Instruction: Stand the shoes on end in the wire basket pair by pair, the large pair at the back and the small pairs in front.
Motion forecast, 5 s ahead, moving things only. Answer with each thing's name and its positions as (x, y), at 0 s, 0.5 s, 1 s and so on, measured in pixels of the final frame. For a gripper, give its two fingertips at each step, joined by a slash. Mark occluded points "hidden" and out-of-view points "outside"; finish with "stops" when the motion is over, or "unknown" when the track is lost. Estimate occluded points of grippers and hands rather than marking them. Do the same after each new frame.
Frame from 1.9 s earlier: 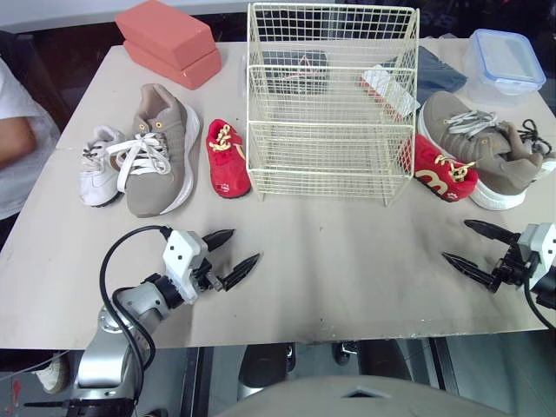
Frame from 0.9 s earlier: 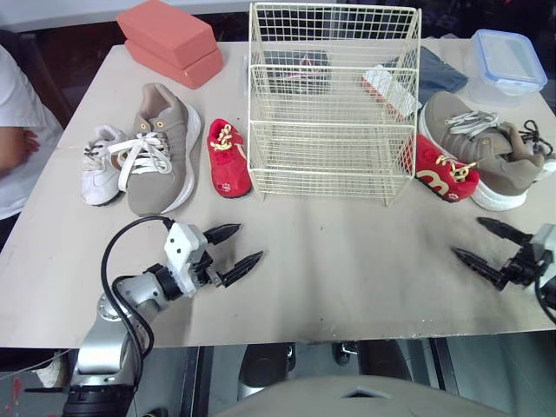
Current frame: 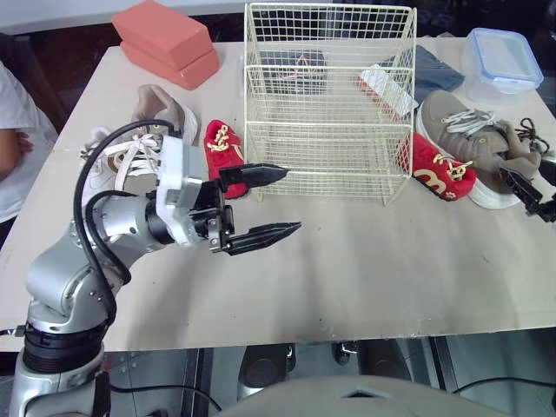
large taupe sneaker: (479, 148) (478, 149) (508, 83) (438, 90) (327, 141) (318, 175) (313, 197) (317, 200) (321, 198) (324, 191) (317, 204)
left gripper: (289, 170)/(301, 223) (297, 169)/(308, 226) (298, 156)/(308, 213) (246, 122)/(258, 178) (187, 93)/(203, 146) (250, 135)/(253, 186) (287, 172)/(283, 210) (288, 189)/(287, 207) (293, 186)/(291, 203) (296, 179)/(293, 196) (292, 187)/(286, 218)
right gripper: (534, 159)/(500, 169) (520, 159)/(505, 162) (543, 94)/(535, 99) (497, 90)/(492, 103) (418, 129)/(414, 148) (394, 170)/(388, 180) (374, 195)/(368, 199) (370, 196)/(363, 198) (373, 195)/(367, 197) (375, 193)/(369, 193) (375, 203)/(369, 205)

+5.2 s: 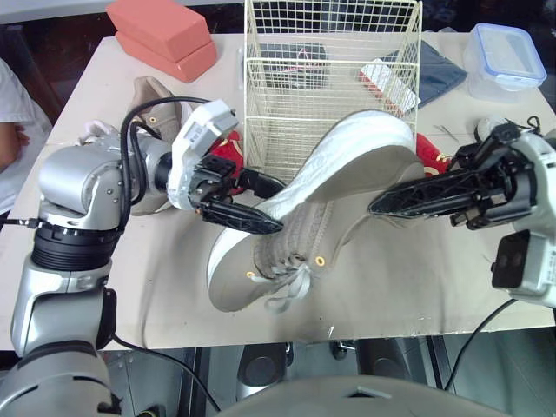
large taupe sneaker: (314, 209) (316, 204) (310, 175) (312, 137) (331, 119) (340, 125) (345, 135) (364, 92) (387, 37) (399, 11) (393, 29)
left gripper: (290, 190)/(283, 227) (289, 192)/(290, 218) (283, 175)/(285, 197) (281, 149)/(285, 167) (294, 140)/(299, 157) (302, 143)/(307, 162) (310, 142)/(313, 167) (284, 112)/(297, 144) (250, 76)/(276, 113) (226, 59)/(259, 100) (215, 72)/(246, 115)
right gripper: (374, 207)/(368, 209) (376, 203)/(373, 198) (367, 170)/(378, 107) (382, 124)/(388, 83) (403, 117)/(390, 169) (389, 108)/(369, 134) (382, 119)/(371, 128) outside outside outside outside

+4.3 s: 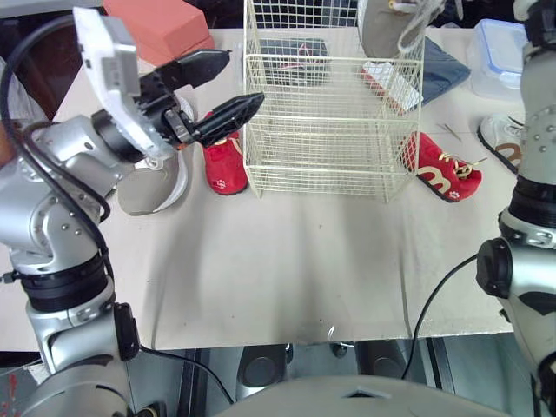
large taupe sneaker: (401, 3) (395, 21) (390, 39) (383, 54) (375, 54) stops
left gripper: (230, 54)/(264, 95) (220, 67)/(251, 109) (209, 80)/(239, 123) (200, 90)/(228, 134) (195, 86)/(223, 130) (169, 85)/(202, 119) (97, 92)/(136, 101) (91, 112)/(122, 113) (117, 136)/(143, 136) (126, 141)/(139, 133) (131, 147)/(135, 133)
right gripper: outside outside outside (419, 36)/(408, 47) (437, 41)/(413, 61) (413, 70)/(373, 109) (377, 117)/(348, 165) (380, 157)/(354, 208) (382, 164)/(356, 218) (380, 162)/(354, 218) (378, 160)/(352, 216)

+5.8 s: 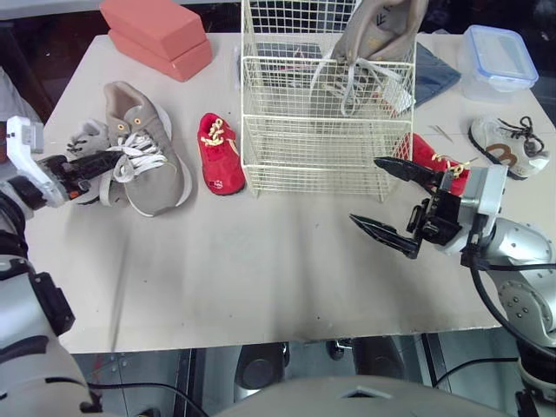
large taupe sneaker: (148, 149) (153, 148) (158, 146) (136, 113) (143, 48) (245, 10) (288, 4) (298, 6) (285, 5) (329, 33) (370, 60)
left gripper: (115, 162)/(124, 153) (125, 149)/(143, 142) (147, 154)/(158, 145) (125, 118)/(131, 107) (89, 63)/(94, 48) outside outside outside outside (339, 10)/(351, 4) (345, 32)/(356, 30)
right gripper: (374, 160)/(349, 215) (375, 158)/(350, 212) (376, 156)/(350, 211) (377, 156)/(351, 210) (387, 139)/(357, 193) (413, 104)/(371, 153) (430, 86)/(383, 134) (435, 85)/(387, 130) (437, 68)/(389, 109) (430, 46)/(382, 81) (416, 44)/(379, 68)

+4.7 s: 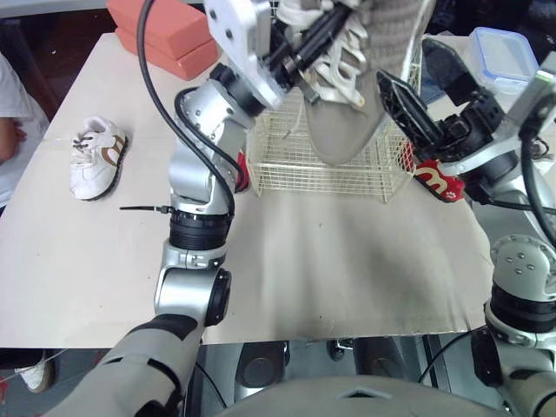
large taupe sneaker: (365, 52) (374, 65) (378, 78) (378, 78) (380, 78) (383, 75) (344, 32) (321, 17) (305, 11) (296, 30) (297, 47)
left gripper: (339, 10)/(351, 4) (349, 47)/(360, 48) (308, 0)/(351, 28) (346, 0)/(374, 14) (350, 12)/(365, 22) (366, 4)/(376, 7) outside outside outside (287, 2)/(297, 3) (287, 17)/(298, 14)
right gripper: (424, 39)/(378, 71) (410, 48)/(380, 66) (408, 65)/(380, 80) (408, 74)/(379, 89) (408, 79)/(378, 95) (417, 75)/(384, 92) (412, 61)/(375, 92) (427, 64)/(385, 103) (448, 73)/(401, 116) (459, 78)/(409, 123) (462, 76)/(411, 122)

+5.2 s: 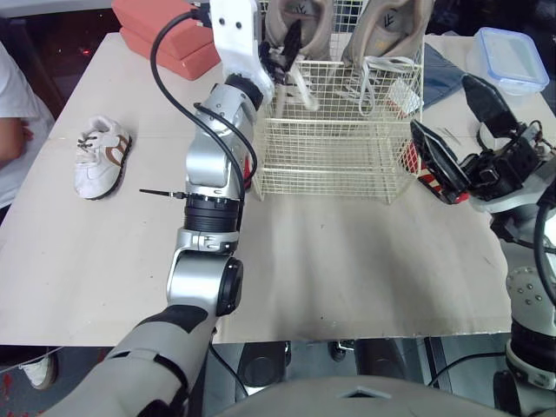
large taupe sneaker: (379, 54) (377, 55) (378, 55) (377, 55) (377, 55) (377, 55) (365, 52) stops
small red shoe: (440, 169) (440, 169) (440, 169) (437, 170) (461, 131) (506, 65) (393, 98) (360, 156) (343, 156) (327, 156) (347, 87)
left gripper: (287, 24)/(299, 20) (262, 12)/(301, 31) (287, 90)/(309, 136) (312, 150)/(318, 205) (304, 146)/(311, 198) (290, 136)/(297, 186) (263, 98)/(268, 152) (287, 114)/(284, 169) (290, 126)/(294, 167) (294, 139)/(304, 165) (314, 106)/(327, 117)
right gripper: (463, 75)/(412, 121) (488, 104)/(439, 137) (493, 155)/(453, 174) (475, 180)/(454, 190) (495, 156)/(486, 161) (541, 112)/(535, 115) (444, 137)/(447, 155) (414, 160)/(420, 173) (403, 172)/(409, 159) (391, 183)/(398, 146) (400, 114)/(374, 142)

